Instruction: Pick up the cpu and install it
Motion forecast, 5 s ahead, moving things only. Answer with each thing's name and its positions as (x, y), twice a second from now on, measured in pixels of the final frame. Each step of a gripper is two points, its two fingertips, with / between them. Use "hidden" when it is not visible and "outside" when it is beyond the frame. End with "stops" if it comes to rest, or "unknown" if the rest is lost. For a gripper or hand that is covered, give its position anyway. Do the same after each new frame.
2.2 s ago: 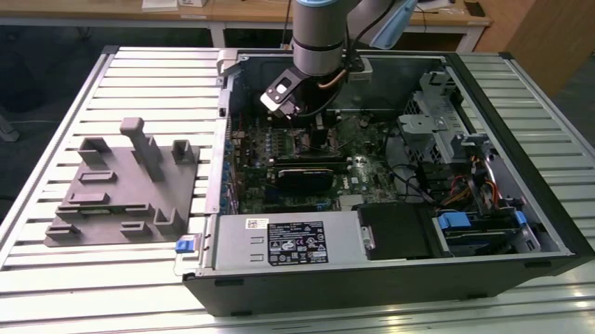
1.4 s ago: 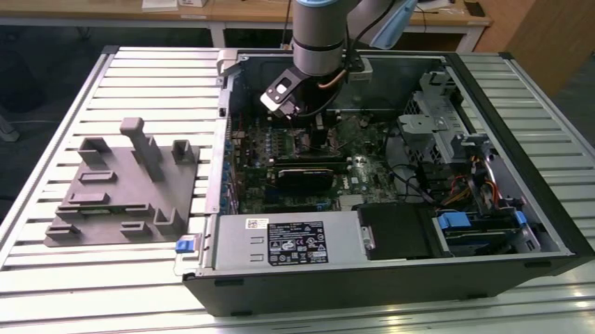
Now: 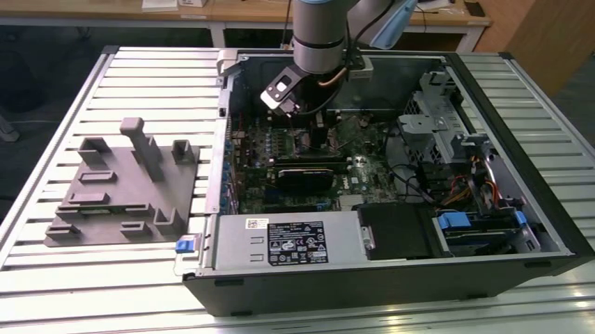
gripper: (314, 153)/(311, 135) (315, 150)/(312, 132) (315, 147)/(312, 129) (315, 145)/(312, 127) (316, 145)/(312, 127) (315, 144)/(313, 128) (315, 141)/(313, 132) (314, 137)/(314, 135) stops

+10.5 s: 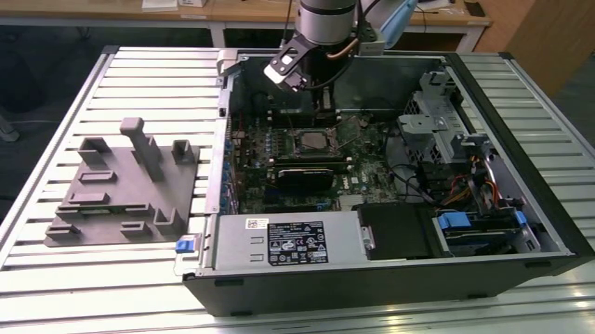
gripper: (319, 128)/(319, 128) (320, 128)/(320, 128) (322, 128)/(322, 128) (322, 128)/(322, 128) (323, 128)/(323, 128) (325, 128)/(325, 128) (326, 128)/(326, 128) (328, 128)/(328, 128) stops

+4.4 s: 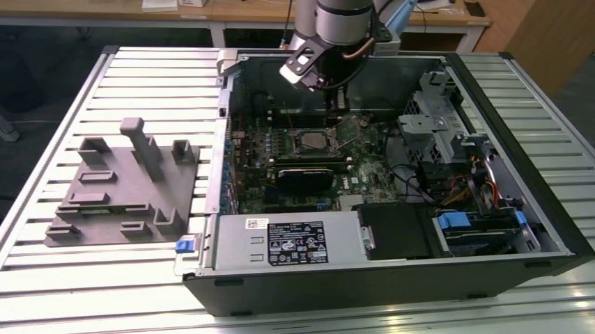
gripper: (330, 128)/(330, 128) (332, 128)/(332, 128) (334, 128)/(334, 128) (335, 128)/(335, 128) (337, 128)/(337, 128) (340, 128)/(340, 128) (343, 128)/(343, 128) (343, 127)/(343, 127) stops

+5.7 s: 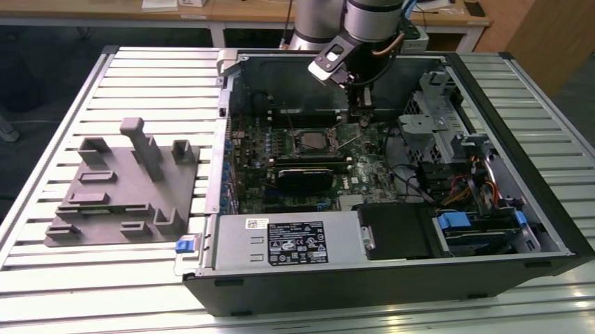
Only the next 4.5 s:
gripper: (351, 126)/(351, 125) (355, 125)/(355, 125) (359, 125)/(359, 125) (364, 125)/(364, 125) (367, 125)/(367, 125) (366, 128)/(366, 128) (366, 131)/(366, 131) (365, 132)/(365, 132) (362, 132)/(362, 132) (360, 132)/(360, 132)

